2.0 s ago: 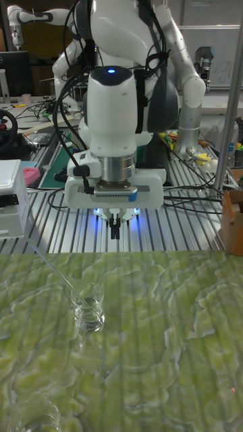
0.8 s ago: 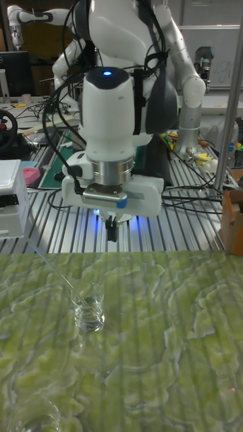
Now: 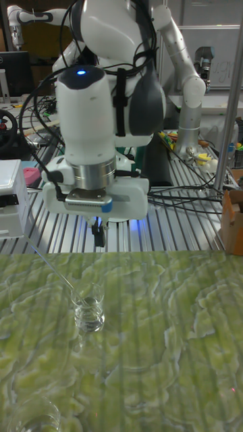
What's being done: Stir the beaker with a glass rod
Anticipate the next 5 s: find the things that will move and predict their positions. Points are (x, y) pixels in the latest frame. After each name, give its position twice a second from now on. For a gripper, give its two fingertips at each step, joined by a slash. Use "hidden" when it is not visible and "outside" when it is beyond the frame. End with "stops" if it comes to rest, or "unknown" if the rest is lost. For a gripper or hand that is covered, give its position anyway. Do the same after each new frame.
robot gripper: (98, 246)/(103, 247) (95, 249)/(100, 249) (94, 252)/(99, 253) (93, 253)/(99, 254) (93, 253)/(98, 254) (88, 253)/(93, 254) (76, 253)/(81, 254) (66, 252)/(71, 254) (56, 255)/(61, 256) (48, 256)/(53, 257) (41, 258)/(46, 258)

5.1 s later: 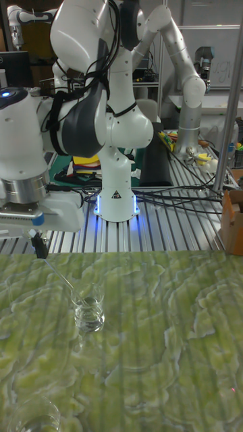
robot gripper: (39, 258)/(44, 259) (38, 256)/(43, 257) (37, 255)/(42, 256) (36, 254)/(41, 255) (35, 253)/(42, 254) (30, 252)/(47, 255) (24, 251)/(52, 255) (19, 250)/(57, 256) (19, 248)/(56, 253) (18, 246)/(56, 250) (18, 243)/(55, 247)

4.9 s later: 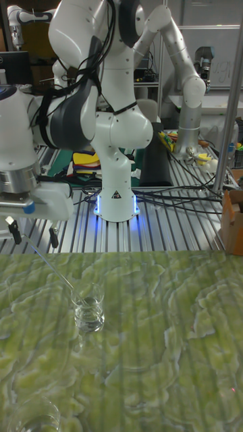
glass stirring rod: (63, 278) (63, 278) (63, 278) (63, 278) (63, 278) (63, 278) (64, 278) (65, 277) (66, 277) (67, 277) (68, 276)
robot gripper: (18, 244)/(55, 247) (19, 242)/(55, 245) (19, 240)/(55, 243) (20, 238)/(56, 242) (20, 239)/(57, 243) (20, 239)/(58, 244) (23, 240)/(57, 244) (25, 240)/(55, 244) (28, 241)/(54, 244) (30, 242)/(52, 244) (33, 242)/(51, 244)

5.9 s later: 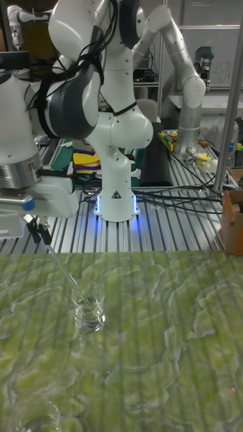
glass stirring rod: (69, 276) (70, 270) (70, 267) (70, 265) (71, 263) (73, 260) (76, 259) (80, 259) (85, 260) (86, 264) (85, 269)
robot gripper: (37, 243)/(48, 244) (50, 233)/(59, 235) (55, 229)/(64, 231) (57, 227)/(65, 229) (59, 224)/(68, 226) (63, 220)/(71, 223) (69, 218)/(76, 221) (75, 218)/(83, 221) (81, 219)/(88, 223) (82, 223)/(89, 227) (81, 229)/(88, 233)

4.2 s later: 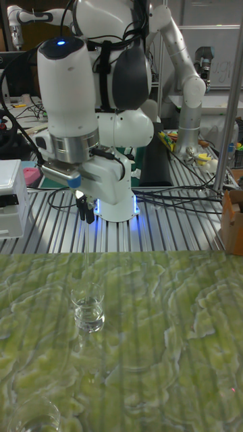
glass stirring rod: (87, 260) (86, 266) (85, 271) (87, 268) (89, 264) (89, 265) (85, 270) (82, 276) (84, 275) (89, 272) (88, 273)
robot gripper: (83, 220)/(90, 224) (82, 226)/(89, 229) (81, 231)/(88, 235) (83, 227)/(90, 231) (85, 223)/(93, 227) (84, 225)/(91, 228) (79, 232)/(87, 235) (74, 239)/(82, 242) (75, 237)/(83, 241) (78, 233)/(86, 237) (76, 234)/(84, 237)

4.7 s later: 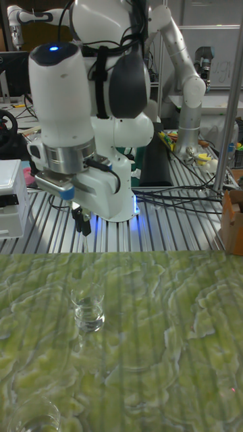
glass stirring rod: (90, 272) (87, 273) (85, 275) (83, 276) (82, 275) (81, 273) (80, 272) (79, 270) (78, 268) (74, 270) (69, 273)
robot gripper: (79, 232)/(86, 236) (75, 235)/(82, 238) (70, 237)/(78, 241) (66, 240)/(74, 243) (65, 238)/(78, 243) (63, 236)/(81, 243) (62, 234)/(84, 243) (60, 231)/(87, 243) (59, 229)/(90, 243) (56, 231)/(90, 245) (53, 234)/(88, 248)

